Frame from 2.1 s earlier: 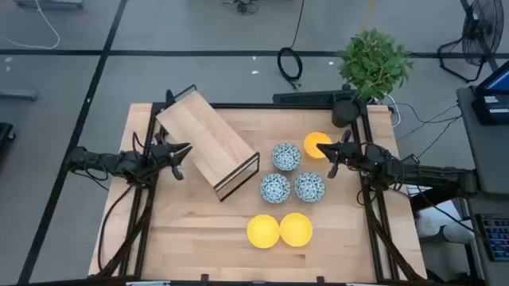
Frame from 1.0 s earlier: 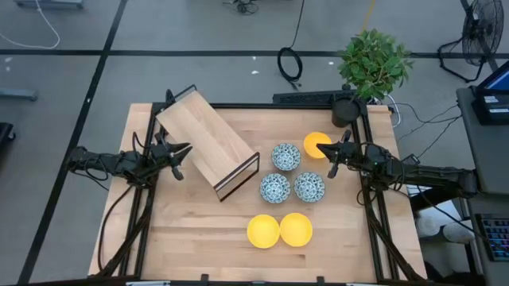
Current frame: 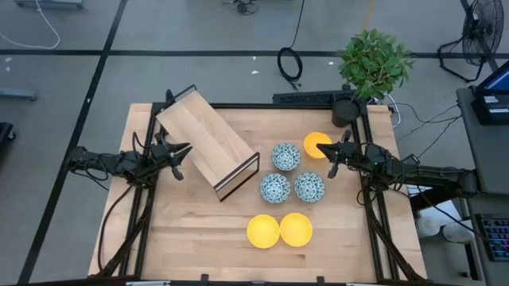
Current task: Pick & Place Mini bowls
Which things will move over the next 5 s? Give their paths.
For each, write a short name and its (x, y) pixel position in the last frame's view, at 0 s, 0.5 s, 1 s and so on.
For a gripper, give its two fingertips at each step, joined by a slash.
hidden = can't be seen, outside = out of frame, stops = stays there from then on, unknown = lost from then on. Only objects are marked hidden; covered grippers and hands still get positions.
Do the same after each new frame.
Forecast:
yellow bowl: (317, 145) (317, 145) (317, 145) (317, 145) (317, 145) (317, 145) (317, 145) (318, 146) (320, 147) (314, 128) (305, 112)
robot's left gripper: (191, 144)/(193, 147) (191, 144)/(193, 147) (191, 144)/(193, 147) (191, 144)/(193, 147) (191, 144)/(193, 147) (191, 144)/(193, 147) (191, 144)/(193, 147) (191, 144)/(193, 147) (191, 143)/(192, 146) (189, 141)/(191, 145) (191, 128)/(197, 137)
robot's right gripper: (315, 148)/(315, 148) (315, 148)/(315, 148) (315, 148)/(315, 148) (315, 148)/(315, 148) (317, 145)/(317, 145) (319, 137)/(324, 132) (322, 145)/(334, 140) (324, 145)/(336, 141) (326, 148)/(333, 146) (322, 131)/(323, 131) (317, 98)/(317, 98)

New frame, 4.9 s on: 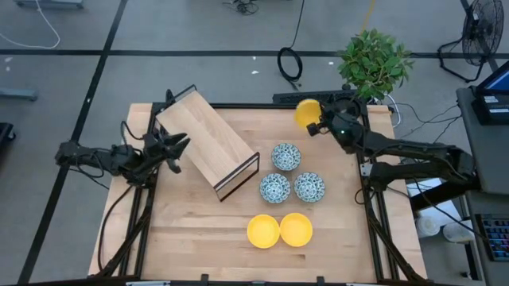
yellow bowl: (309, 114) (289, 106) (270, 98) (251, 91) (245, 99) (243, 96) (213, 87) (193, 87) (205, 106) (187, 104) (183, 105)
robot's left gripper: (189, 133)/(192, 139) (216, 98)/(231, 111) (240, 90)/(255, 104) (222, 93)/(238, 106) (226, 91)/(240, 104) (230, 93)/(230, 94) (195, 76)/(195, 76) (163, 64)/(163, 64) (186, 93)/(186, 93) (172, 100)/(173, 100) (172, 102)/(172, 103)
robot's right gripper: (320, 103)/(320, 103) (305, 88)/(305, 88) (291, 88)/(291, 88) (260, 78)/(260, 78) (254, 86)/(254, 86) (254, 88)/(254, 88) (255, 104)/(263, 93) (272, 99)/(282, 88) (280, 98)/(290, 87) (284, 94)/(294, 84) (284, 95)/(294, 84)

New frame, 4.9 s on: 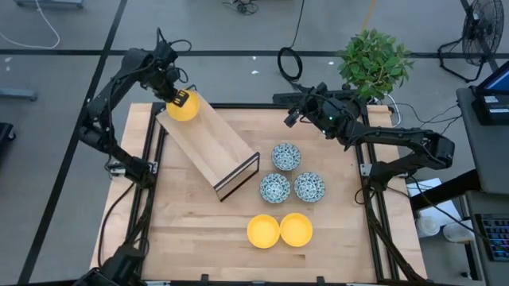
blue patterned bowl: (309, 187) (309, 187) (309, 187) (309, 187) (309, 187) (309, 187) (310, 187) (311, 188) (306, 171) (290, 129) (280, 108)
robot's left gripper: (172, 103)/(172, 103) (171, 104)/(172, 105) (166, 101)/(175, 105) (188, 72)/(193, 80) (233, 110)/(231, 121) (242, 130)/(239, 140) (241, 130)/(239, 139) (241, 130)/(239, 139) (241, 130)/(240, 139) (246, 122)/(245, 132) (260, 101)/(263, 111)
robot's right gripper: (284, 95)/(294, 84) (284, 95)/(294, 85) (283, 98)/(293, 87) (291, 123)/(298, 111) (315, 168)/(323, 159) (320, 187)/(329, 180) (319, 191)/(328, 185) (320, 188)/(323, 186) (314, 166)/(314, 166) (301, 114)/(301, 114) (294, 99)/(295, 99)

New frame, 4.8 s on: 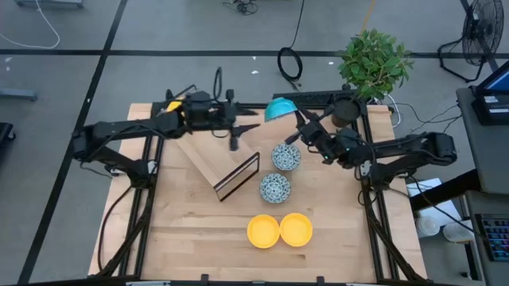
blue patterned bowl: (281, 110) (280, 105) (279, 100) (278, 95) (273, 94) (271, 95) (269, 94) (266, 91) (251, 96) (223, 132) (217, 149)
robot's left gripper: (259, 113)/(260, 122) (260, 101)/(264, 110) (255, 96)/(259, 105) (254, 95)/(259, 104) (244, 99)/(247, 107) (251, 105)/(255, 114) (255, 94)/(260, 102) (252, 88)/(254, 91) (240, 84)/(240, 84) (216, 119)/(216, 119) (212, 138)/(212, 138)
robot's right gripper: (294, 103)/(294, 103) (296, 94)/(296, 94) (298, 86)/(299, 86) (290, 87)/(290, 87) (284, 87)/(284, 86) (282, 88)/(282, 88) (281, 91)/(281, 91) (278, 94)/(278, 94) (274, 107)/(282, 98) (292, 107)/(300, 97) (309, 111)/(318, 102)

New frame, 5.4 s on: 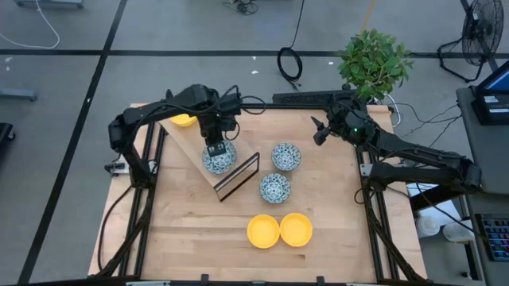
robot's left gripper: (214, 145)/(214, 146) (214, 143)/(216, 149) (221, 118)/(224, 130) (223, 119)/(223, 133) (213, 152)/(212, 165) (222, 163)/(221, 174) (229, 168)/(228, 178) stops
robot's right gripper: (312, 115)/(320, 107) (311, 115)/(320, 106) (311, 115)/(320, 106) (298, 155)/(297, 143) (308, 222)/(302, 208) (302, 227)/(305, 215) (301, 220)/(307, 210) (304, 217)/(309, 207) (294, 179)/(302, 171) (295, 157)/(303, 153) (298, 156)/(304, 153)

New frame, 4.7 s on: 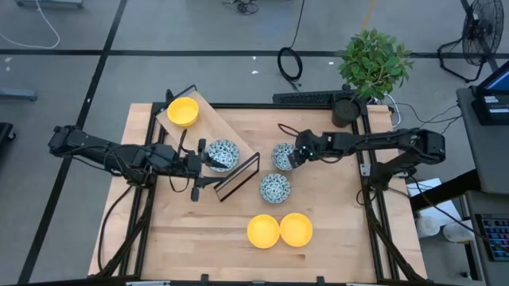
blue patterned bowl: (285, 156) (287, 156) (285, 147) (279, 133) (274, 118) (271, 111) (268, 112) (266, 114) (259, 111) (237, 114) (229, 126)
robot's left gripper: (229, 168)/(228, 178) (229, 168)/(228, 178) (229, 165)/(228, 175) (234, 140)/(236, 149) (241, 128)/(245, 137) (250, 116)/(254, 125) (250, 107)/(255, 115) (253, 107)/(259, 119) (250, 102)/(251, 104) (234, 99)/(235, 100) (212, 95)/(213, 96)
robot's right gripper: (294, 156)/(302, 152) (295, 156)/(301, 153) (294, 150)/(294, 149) (288, 121)/(288, 121) (286, 105)/(286, 105) (284, 100)/(284, 100) (283, 104)/(283, 104) (279, 109)/(279, 109) (273, 118)/(275, 114) (290, 118)/(297, 112) (316, 115)/(324, 110)

